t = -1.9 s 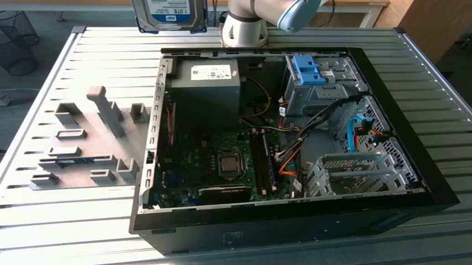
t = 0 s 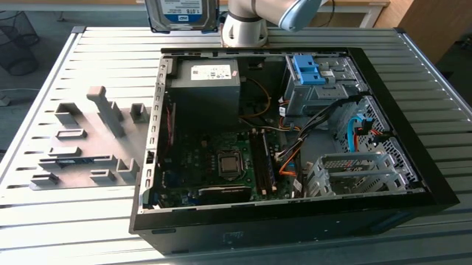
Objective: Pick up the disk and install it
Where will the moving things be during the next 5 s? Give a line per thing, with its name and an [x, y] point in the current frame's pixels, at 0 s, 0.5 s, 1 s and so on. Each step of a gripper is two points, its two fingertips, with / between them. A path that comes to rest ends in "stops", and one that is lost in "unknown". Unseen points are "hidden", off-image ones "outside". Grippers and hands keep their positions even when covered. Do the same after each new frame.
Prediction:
hard disk in blue caddy: [182, 4] [185, 4] [187, 4] [190, 4] [194, 4] [199, 4] [200, 5] [200, 7] [199, 9] [205, 11] [211, 13]

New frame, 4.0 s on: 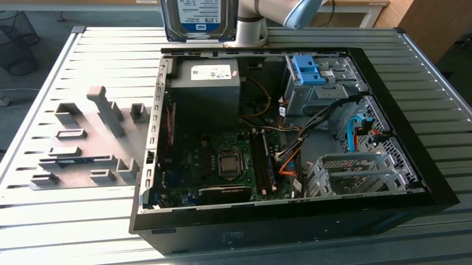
hard disk in blue caddy: [199, 9] [205, 11] [211, 13] [219, 14] [226, 17] [228, 22] [237, 25] [245, 27] stops
gripper: outside outside outside outside outside outside outside outside/[227, 2] stops

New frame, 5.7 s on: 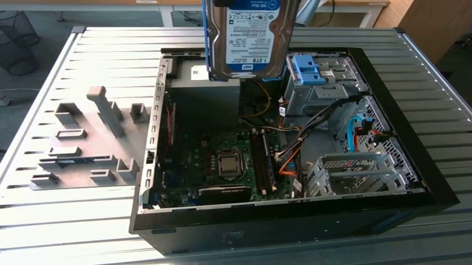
hard disk in blue caddy: [250, 30] [253, 37] [255, 44] [256, 45] [256, 46] [256, 46] [256, 46] [256, 47] [258, 52] [259, 55] [260, 56]
gripper: outside/[230, 7] [230, 6]/[232, 18] [232, 15]/[233, 28] [232, 15]/[233, 28] [232, 16]/[233, 29] [232, 16]/[233, 30] [232, 16]/[233, 30] [232, 17]/[234, 31] [232, 21]/[234, 36] [233, 26]/[235, 41] [233, 27]/[235, 42]

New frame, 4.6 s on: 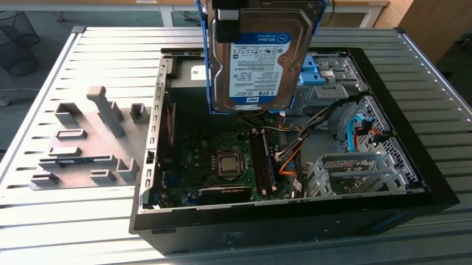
hard disk in blue caddy: [260, 56] [260, 56] [260, 57] [262, 57] [267, 57] [269, 57] [270, 57] [270, 57] [271, 60] [274, 64] [279, 67]
gripper: [233, 26]/[235, 41] [233, 27]/[235, 42] [233, 27]/[235, 42] [235, 27]/[237, 42] [242, 27]/[245, 42] [244, 27]/[246, 42] [244, 27]/[246, 42] [244, 27]/[246, 42] [244, 29]/[247, 44] [248, 33]/[251, 49] [255, 33]/[258, 49]

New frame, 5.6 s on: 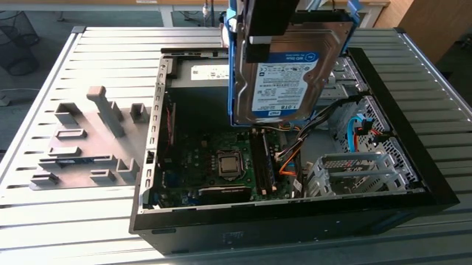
hard disk in blue caddy: [285, 71] [298, 74] [310, 77] [321, 81] [325, 89] [333, 95] [341, 99] [350, 105] [359, 110] [367, 115] [375, 120]
gripper: [258, 42]/[262, 59] [270, 46]/[274, 64] [288, 49]/[293, 66] [293, 52]/[298, 69] [296, 61]/[302, 79] [302, 66]/[308, 85] [314, 71]/[321, 89] [321, 76]/[329, 94] [330, 83]/[338, 102] [341, 87]/[349, 106] [348, 92]/[357, 111]

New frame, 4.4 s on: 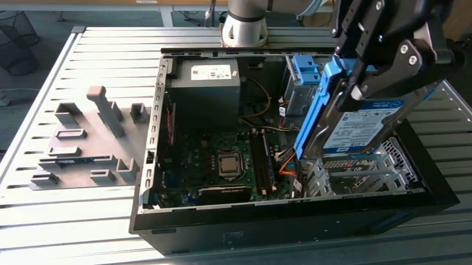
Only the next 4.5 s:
hard disk in blue caddy: [366, 114] [373, 119] [381, 123] [388, 126] [395, 128] [395, 129] [394, 131] [392, 132] [389, 132] [388, 133]
gripper: [339, 86]/[347, 105] [347, 91]/[356, 110] [355, 96]/[364, 115] [365, 99]/[375, 118] [372, 101]/[382, 119] [372, 101]/[382, 119] [374, 104]/[384, 122] [372, 106]/[382, 123] stops

